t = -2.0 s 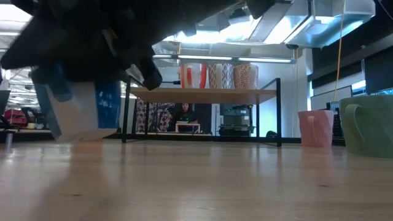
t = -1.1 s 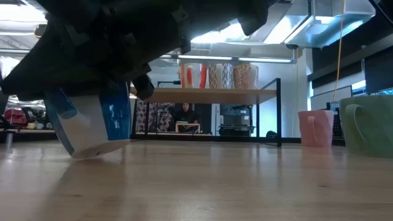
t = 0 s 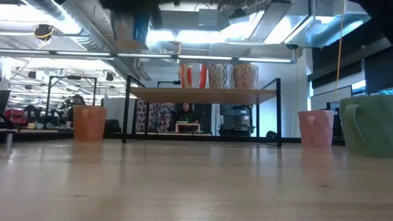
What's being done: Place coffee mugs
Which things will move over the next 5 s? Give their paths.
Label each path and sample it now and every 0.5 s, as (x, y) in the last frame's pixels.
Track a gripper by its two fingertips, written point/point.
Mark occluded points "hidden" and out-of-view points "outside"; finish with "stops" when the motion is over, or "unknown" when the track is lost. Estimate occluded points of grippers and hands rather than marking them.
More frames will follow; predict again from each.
blue and white striped mug: (131, 29) (155, 58) (157, 66) (162, 73) stops
robot's right gripper: outside/(102, 1) (134, 40)/(134, 41) (139, 52)/(139, 52) (143, 64)/(144, 65) (142, 68)/(142, 69) (142, 74)/(143, 74) (141, 74)/(146, 76) (139, 75)/(148, 78) (151, 64)/(162, 66) (151, 8)/(162, 16) outside

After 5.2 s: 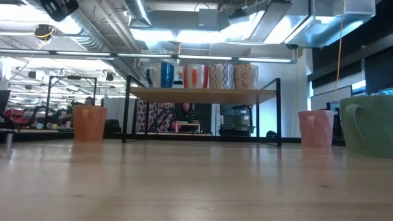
green faceted mug: (371, 126) (371, 126) (371, 126) (371, 126) (371, 126) (370, 126) (370, 126) (318, 119) (317, 118) (316, 123) (316, 123)
robot's left gripper: outside (87, 3)/outside (103, 16)/(101, 5) (111, 35)/(110, 27) (112, 39)/(111, 32) stops
robot's right gripper: outside outside (339, 73)/(357, 77) (348, 92)/(368, 92) (349, 101)/(369, 102) (333, 101)/(353, 104) (343, 114)/(347, 114) (315, 100)/(315, 101) (317, 98)/(316, 99) (317, 77)/(313, 85) (360, 62)/(362, 72)

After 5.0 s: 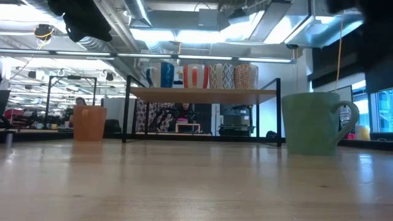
green faceted mug: (316, 123) (314, 123) (313, 123) (310, 120) (302, 106) (275, 60) (254, 37) (253, 51) (254, 66) (255, 70) (256, 71)
robot's left gripper: (111, 39)/(109, 31) (111, 39)/(110, 31) (112, 39)/(111, 32) (112, 39)/(112, 32) (112, 39)/(112, 32) (109, 31)/(108, 22) (108, 27)/(106, 19) stops
robot's right gripper: (360, 62)/(362, 72) (366, 98)/(367, 107) (342, 106)/(345, 113) (333, 123)/(335, 124) (332, 103)/(332, 104) (299, 45)/(300, 47) (262, 24)/(263, 25) (262, 46)/(263, 46) (258, 61)/(259, 62) (258, 67)/(260, 67) (257, 65)/(268, 67)

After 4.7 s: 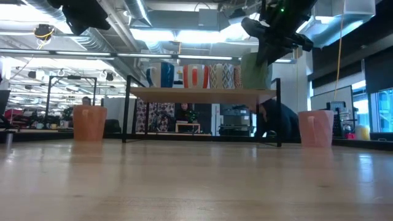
robot's right gripper: (256, 67)/(261, 68) (258, 56)/(270, 59) (253, 34)/(264, 39) (254, 25)/(264, 32) outside/(267, 10) outside outside outside outside (276, 84)/(276, 84) (252, 90)/(255, 94)

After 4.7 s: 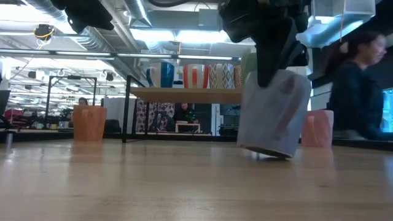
lavender-gray faceted mug: (273, 114) (271, 117) (268, 120) (268, 120) (267, 120) (260, 119) (251, 110) (237, 85) (223, 52) (222, 66) (223, 70)
robot's left gripper: (113, 28)/(111, 21) (114, 26)/(112, 19) (113, 26)/(111, 19) (110, 25)/(107, 17) (111, 25)/(108, 17) (111, 25)/(108, 18) (112, 25)/(109, 19) (105, 4)/outside (101, 5)/outside stops
robot's right gripper: (263, 90)/(263, 90) (248, 87)/(257, 95) (258, 7)/(270, 31) (323, 29)/(337, 50) (282, 96)/(300, 107) (272, 116)/(278, 118) (266, 109)/(268, 109) (235, 60)/(237, 61) (220, 43)/(222, 44) (219, 58)/(220, 58) (221, 65)/(222, 66)

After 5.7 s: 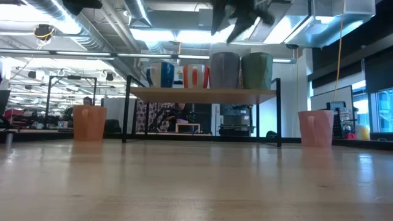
pink faceted mug: (316, 128) (316, 128) (316, 128) (316, 128) (316, 128) (315, 128) (317, 128) (318, 119) (302, 113) (281, 107) (269, 104)
robot's left gripper: (101, 6)/outside (103, 8)/(99, 1) (106, 11)/(104, 5) (109, 14)/(109, 9) (109, 14)/(110, 10) stops
robot's right gripper: (212, 40)/(226, 45) (270, 31)/(287, 36) (323, 85)/(341, 90) (328, 88)/(344, 96) (320, 106)/(337, 111) (320, 122)/(333, 125) (331, 124)/(331, 124) (330, 113)/(331, 113) (307, 104)/(307, 104) (299, 99)/(299, 100) (258, 103)/(259, 103)

